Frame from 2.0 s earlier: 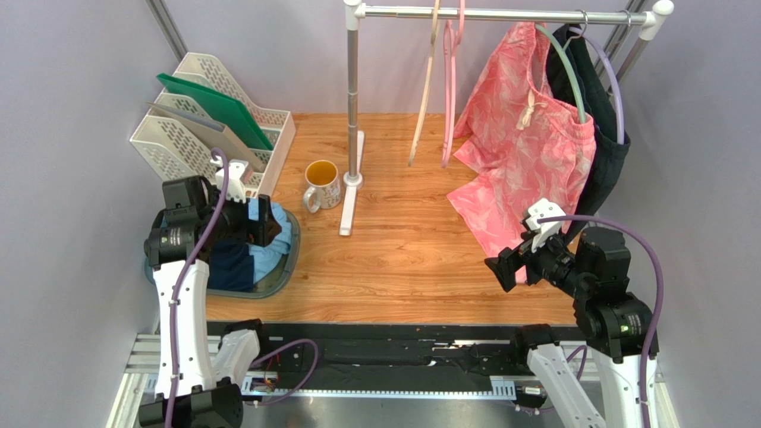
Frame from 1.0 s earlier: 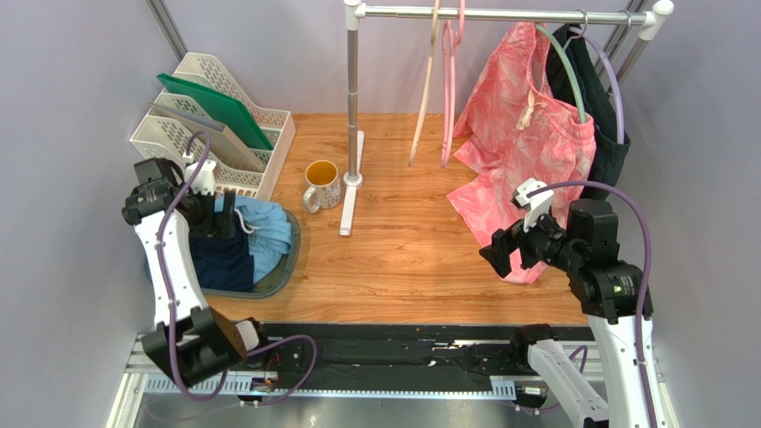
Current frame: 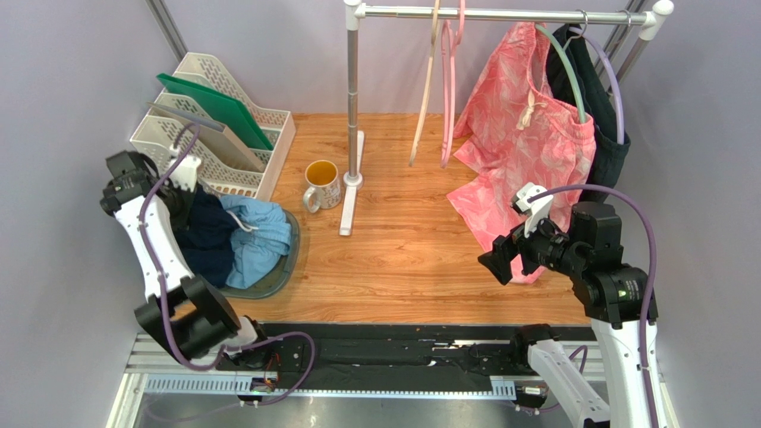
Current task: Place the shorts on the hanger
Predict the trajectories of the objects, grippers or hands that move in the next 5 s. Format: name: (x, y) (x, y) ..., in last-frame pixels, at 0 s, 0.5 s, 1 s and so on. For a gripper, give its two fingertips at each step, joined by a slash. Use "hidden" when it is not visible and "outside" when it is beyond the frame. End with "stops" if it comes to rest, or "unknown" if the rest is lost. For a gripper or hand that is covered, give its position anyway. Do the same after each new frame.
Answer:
navy shorts: (204, 237) (298, 178) (350, 244) (357, 259) (357, 259) (357, 259) (357, 259) (357, 259) (357, 262) (398, 273) (402, 275)
robot's left gripper: (188, 223)/(188, 223) (267, 157)/(268, 158) (329, 188)/(338, 208) (306, 237)/(315, 266) (298, 231)/(315, 253) (290, 231)/(306, 247) (305, 234)/(317, 254) (295, 228)/(311, 249) (299, 229)/(312, 248) (324, 242)/(328, 263) (350, 239)/(356, 256)
robot's right gripper: (480, 258)/(509, 232) (481, 258)/(509, 233) (482, 261)/(511, 234) (475, 272)/(494, 244) (403, 270)/(406, 235) (394, 257)/(394, 257) (438, 284)/(434, 246) (360, 254)/(354, 220) (421, 264)/(421, 264) (475, 306)/(468, 283) (446, 271)/(449, 253)

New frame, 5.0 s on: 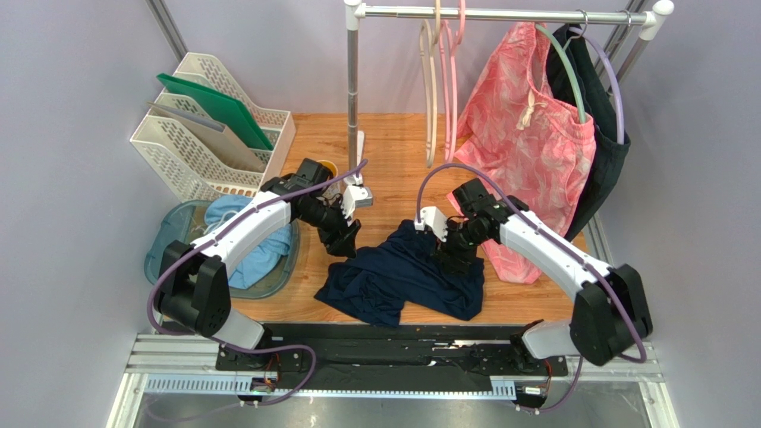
navy shorts: (402, 275) (400, 275) (385, 279) (373, 280) (361, 268) (388, 256) (440, 261) (405, 267) stops
robot's left gripper: (350, 239)/(356, 256) (348, 233)/(354, 253) (325, 262)/(326, 291) (317, 256)/(324, 284) (319, 230)/(330, 259) (327, 212)/(338, 243) (325, 204)/(339, 233) (308, 217)/(322, 246) (327, 249)/(329, 276) (328, 260)/(323, 288) (334, 263)/(326, 289)
robot's right gripper: (446, 271)/(449, 253) (439, 275)/(439, 275) (369, 277)/(369, 277) (338, 260)/(338, 260) (345, 218)/(345, 218) (431, 192)/(431, 192) (444, 181)/(444, 181) (376, 239)/(398, 212) (397, 262)/(403, 238) (366, 241)/(369, 221) (370, 237)/(370, 233)

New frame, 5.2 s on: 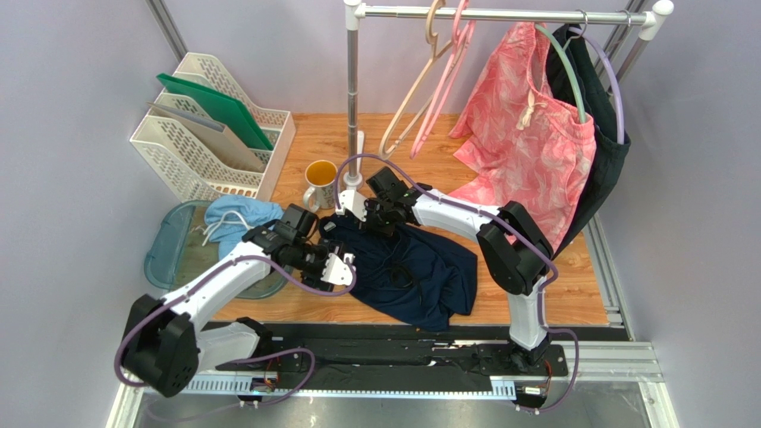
navy shorts: (402, 269) (401, 272) (396, 265) (400, 247) (400, 268) (398, 287) stops
beige hanger: (420, 80) (434, 81) (440, 78) (445, 77) (444, 78) (443, 80) (437, 80) (430, 79) stops
robot's left gripper: (342, 259)/(333, 284) (330, 273)/(330, 273) (312, 258)/(312, 258) (318, 195)/(318, 195) (324, 262)/(324, 262) (339, 281)/(339, 281) (340, 249)/(328, 287) (322, 193)/(338, 232) (309, 177)/(332, 214) stops
robot's right gripper: (371, 231)/(371, 231) (382, 227)/(382, 227) (443, 218)/(443, 218) (500, 163)/(500, 163) (473, 239)/(473, 239) (449, 260)/(449, 260) (447, 258)/(461, 231) (460, 205)/(487, 181) (442, 87)/(467, 95) (425, 78)/(440, 89) (422, 81)/(432, 92)

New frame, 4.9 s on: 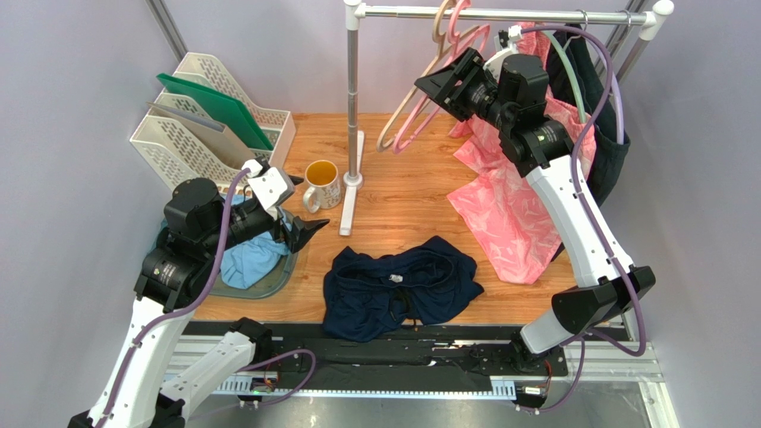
pink hanger: (444, 77) (452, 75) (452, 78) (459, 81) (457, 80) (458, 80) (457, 79) (455, 76) (455, 74) (459, 75) (467, 75)
beige hanger: (426, 77) (434, 76) (440, 79) (445, 81) (443, 81) stops
robot's left gripper: (305, 180)/(329, 217) (308, 183)/(331, 220) (310, 186)/(332, 222) (311, 187)/(333, 223) (312, 187)/(334, 224) (314, 189)/(334, 225) stops
robot's right gripper: (419, 80)/(432, 92) (433, 94)/(438, 100) (442, 92)/(447, 98) (453, 94)/(461, 105) (463, 93)/(472, 107) (470, 91)/(476, 106) (474, 96)/(477, 105) (466, 103)/(467, 112) (461, 105)/(462, 113) (456, 104)/(456, 104) (466, 95)/(466, 96)

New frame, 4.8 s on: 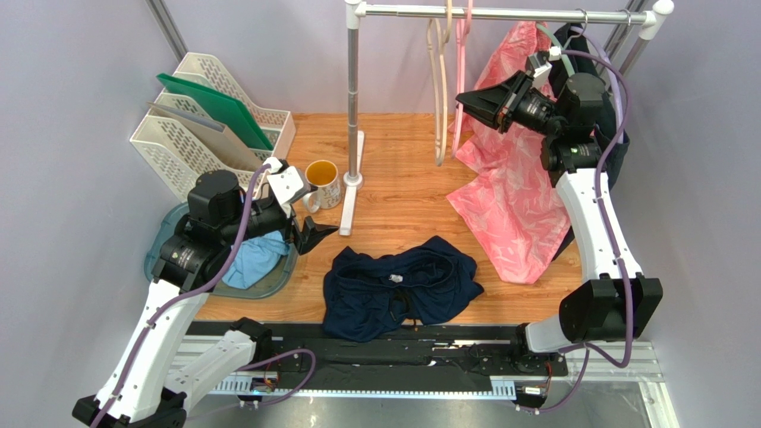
pink hanger: (461, 75) (473, 75) (479, 123) (464, 229) (442, 282) (413, 283) (410, 269) (411, 255) (417, 252) (436, 258) (446, 265)
robot's left gripper: (318, 189)/(338, 225) (320, 188)/(339, 225) (326, 190)/(343, 226) (326, 195)/(341, 234) (330, 207)/(340, 249) (367, 228)/(361, 268) (360, 263)/(360, 263) (364, 254)/(364, 254) (367, 263)/(367, 263) (344, 244)/(348, 263) (341, 266)/(337, 285)
robot's right gripper: (460, 99)/(460, 100) (473, 98)/(473, 98) (477, 152)/(477, 153) (467, 253)/(467, 253) (459, 309)/(459, 309) (449, 315)/(449, 314) (447, 317)/(447, 312) (421, 266)/(423, 228) (403, 246)/(403, 246) (445, 259)/(445, 259) (438, 261)/(438, 261)

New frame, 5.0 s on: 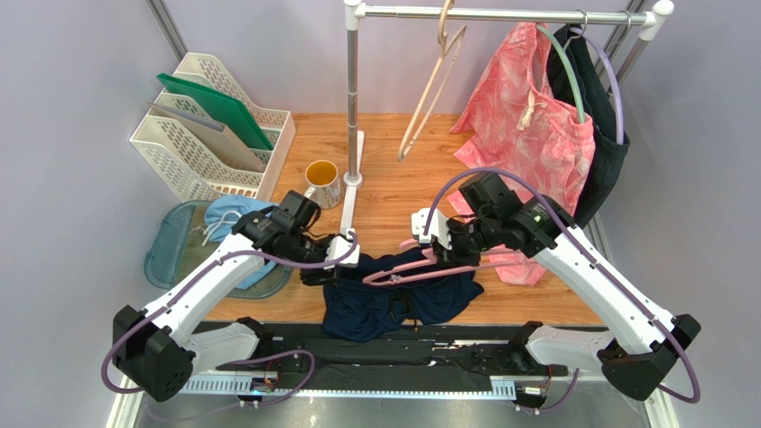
pink hanger: (446, 265) (445, 267) (444, 263) (436, 259) (426, 260) (422, 260) (419, 259) (414, 256) (411, 262) (414, 278) (416, 284)
robot's left gripper: (340, 267)/(337, 286) (343, 268)/(337, 289) (345, 270)/(342, 285) (349, 266)/(349, 266) (360, 264)/(360, 264) (333, 262)/(333, 290) (357, 271)/(357, 278) (354, 277)/(354, 278) (353, 274)/(353, 275) (351, 280)/(351, 282) (352, 280)/(351, 282)
robot's right gripper: (439, 262)/(439, 262) (438, 263)/(438, 263) (437, 260)/(437, 260) (429, 258)/(429, 258) (412, 260)/(412, 260) (408, 262)/(408, 262) (407, 257)/(407, 257) (419, 258)/(426, 226) (462, 234)/(483, 225) (445, 253)/(460, 242) (429, 286)/(438, 273)

